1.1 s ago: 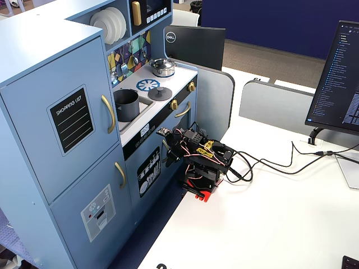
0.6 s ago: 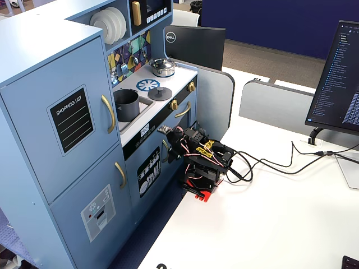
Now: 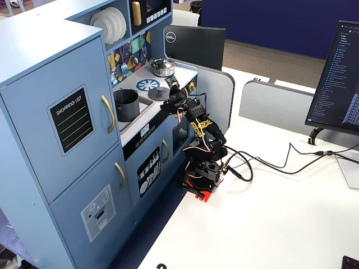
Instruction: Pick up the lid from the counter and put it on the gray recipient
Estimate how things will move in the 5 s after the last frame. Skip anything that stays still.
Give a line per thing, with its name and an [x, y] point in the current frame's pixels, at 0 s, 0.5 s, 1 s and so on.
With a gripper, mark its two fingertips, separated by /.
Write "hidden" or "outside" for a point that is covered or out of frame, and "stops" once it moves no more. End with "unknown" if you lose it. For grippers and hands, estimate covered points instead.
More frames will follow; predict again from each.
gray pot lid: [160, 94] [160, 94] [160, 94] [160, 94] [160, 93] [158, 91] [150, 82] [141, 81] [135, 87] [128, 93] [125, 95]
black robot gripper: [163, 108]/[160, 106] [167, 93]/[161, 92] [163, 92]/[155, 91] [162, 91]/[153, 91] [161, 89]/[154, 90] [159, 86]/[155, 87] [150, 78]/[146, 79] [140, 77]/[137, 79] [133, 82]/[130, 85] [126, 87]/[123, 91] [123, 91]/[119, 96]

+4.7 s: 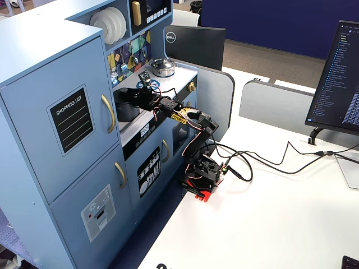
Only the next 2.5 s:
black robot gripper: [123, 90]/[120, 94] [123, 92]/[118, 98] [136, 104]/[132, 112] [159, 138]/[155, 141] [168, 163]/[162, 158] [169, 165]/[163, 162]

